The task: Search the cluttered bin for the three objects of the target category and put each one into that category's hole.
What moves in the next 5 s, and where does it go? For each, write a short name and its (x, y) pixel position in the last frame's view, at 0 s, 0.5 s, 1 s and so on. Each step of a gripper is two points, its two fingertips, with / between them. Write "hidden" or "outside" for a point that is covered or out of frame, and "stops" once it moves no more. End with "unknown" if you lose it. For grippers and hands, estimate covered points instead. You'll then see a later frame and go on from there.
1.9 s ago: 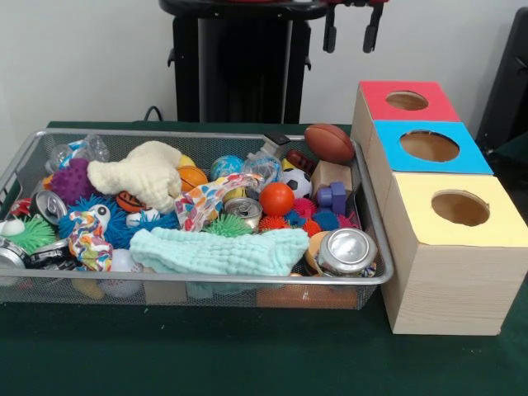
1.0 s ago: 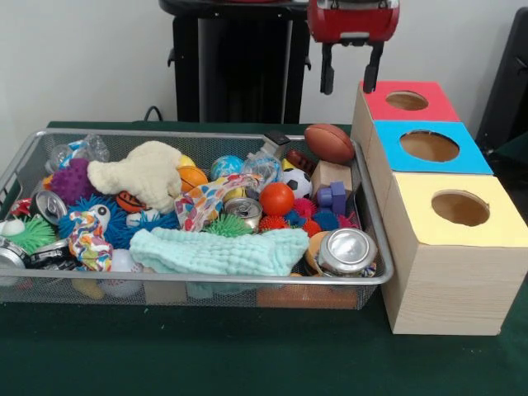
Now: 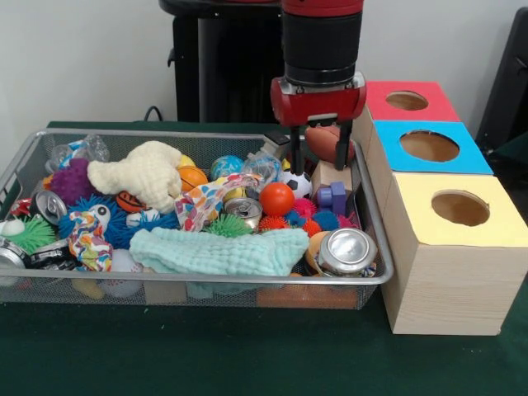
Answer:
gripper: (331, 169)/(301, 173) (303, 177)/(271, 182) (251, 172)/(219, 175) (203, 178)/(170, 182) (166, 189)/(133, 195) (133, 201)/(99, 208) (106, 210)/(72, 217) (97, 201)/(64, 207) (125, 181)/(95, 188) (191, 201)/(166, 210) (209, 220)/(185, 230)

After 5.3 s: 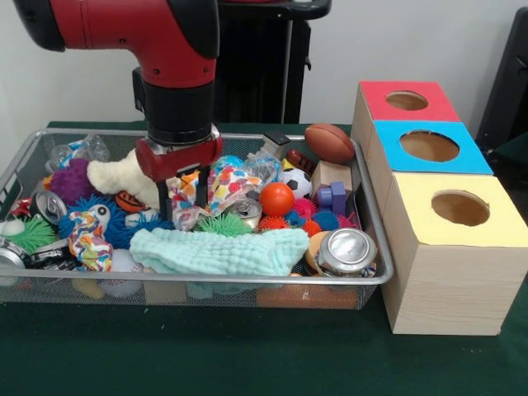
cream knitted cloth: (138, 176) (138, 176) (139, 175) (139, 175) (139, 175) (139, 175) (139, 175) (139, 175) (141, 177) (174, 171) (233, 164)
polka-dot cloth: (213, 196) (205, 183) (212, 199) (212, 199) (212, 199) (212, 199) (212, 199) (212, 199) (213, 199) (222, 201) (246, 207)
small orange basketball: (189, 185) (186, 185) (186, 185) (186, 185) (186, 185) (186, 185) (186, 185) (181, 189) (176, 194) hidden hidden
gripper: (195, 210)/(171, 220) (194, 180)/(168, 190) (215, 159)/(187, 169) (208, 160)/(181, 169) (198, 167)/(173, 176) (185, 163)/(161, 173) (176, 165)/(154, 174) (180, 175)/(161, 186) (167, 184)/(167, 184) (177, 172)/(177, 172) (261, 144)/(261, 144)

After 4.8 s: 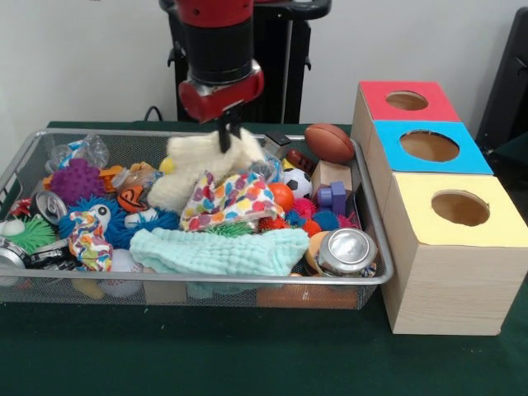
cream knitted cloth: (206, 165) (272, 163) (314, 177) (318, 186) stops
polka-dot cloth: (231, 203) (267, 214) (287, 222) stops
gripper: (224, 153)/(224, 153) (297, 142)/(297, 142) (323, 156)/(323, 156) (326, 154)/(306, 168) (295, 137)/(273, 149) (247, 125)/(223, 137) (205, 153)/(178, 164) (174, 187)/(146, 199) (145, 201)/(119, 215) (133, 208)/(106, 222) (137, 205)/(112, 220)

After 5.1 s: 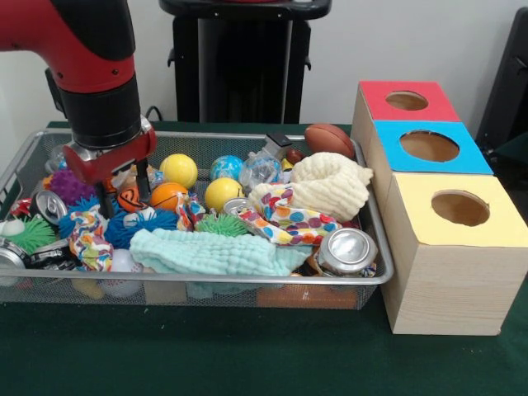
gripper: (139, 203)/(115, 219) (138, 200)/(115, 216) (129, 200)/(106, 216) (129, 198)/(107, 214) (128, 197)/(106, 213) (131, 197)/(109, 212) (137, 198)/(116, 214) (137, 197)/(116, 212) (136, 195)/(114, 211) (137, 195)/(115, 211) (141, 197)/(120, 213)

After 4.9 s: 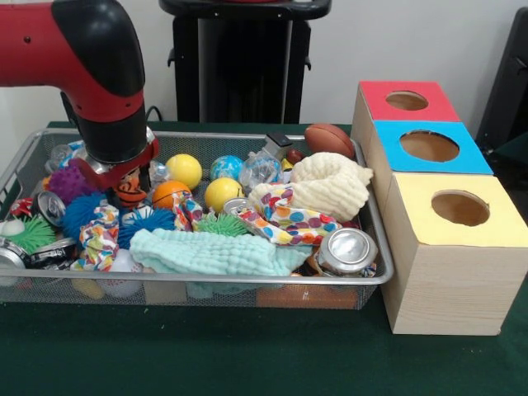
striped plush tiger: (130, 193) (136, 194) (140, 189) (156, 171) (196, 153) (248, 142) (284, 126) (304, 109) (320, 95) (338, 78) (353, 73)
blue googly-eyed puffer ball: (90, 218) (96, 214) (100, 211) (121, 202) (146, 190) (190, 178) (241, 170) (261, 167) (275, 159) (305, 146) (321, 140)
small orange basketball: (172, 199) (173, 199) (176, 199) (183, 199) (188, 197) (187, 195) (163, 193) (134, 196) (127, 192) stops
crushed clear plastic bottle: (147, 176) (154, 175) (155, 173) (166, 164) (172, 154) (182, 153) stops
yellow ball: (183, 172) (187, 172) (188, 171) (192, 170) (194, 168) (193, 171) stops
gripper: (141, 197)/(120, 213) (133, 207)/(132, 208) (136, 199)/(135, 200) (153, 172)/(153, 172) (197, 151)/(197, 152) (252, 143)/(252, 144) (288, 124)/(287, 124) (300, 108)/(300, 109) (318, 95)/(317, 95) (335, 77)/(335, 78) (350, 69)/(350, 70)

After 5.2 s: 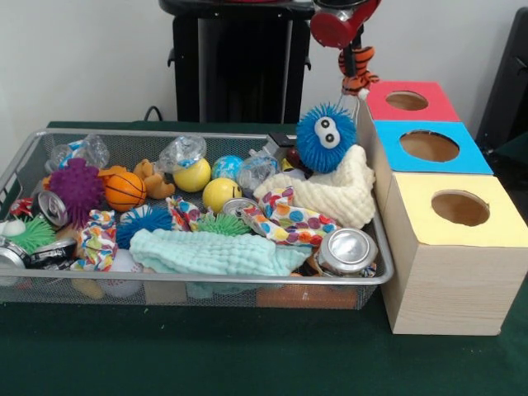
striped plush tiger: (358, 72) (380, 80) (396, 81) (404, 82) (398, 79) (397, 79) (399, 82) (409, 91) (410, 92) stops
blue googly-eyed puffer ball: (326, 139) (341, 143) (345, 141) (346, 139) stops
gripper: (359, 73)/(358, 73) (381, 81)/(380, 82) (399, 80)/(398, 80) (403, 80)/(402, 81) (394, 77)/(394, 78) (393, 77)/(393, 78) (399, 83)/(399, 84) (409, 92)/(409, 93) (409, 93)/(408, 94) (407, 95)/(407, 96) (407, 97)/(405, 101)

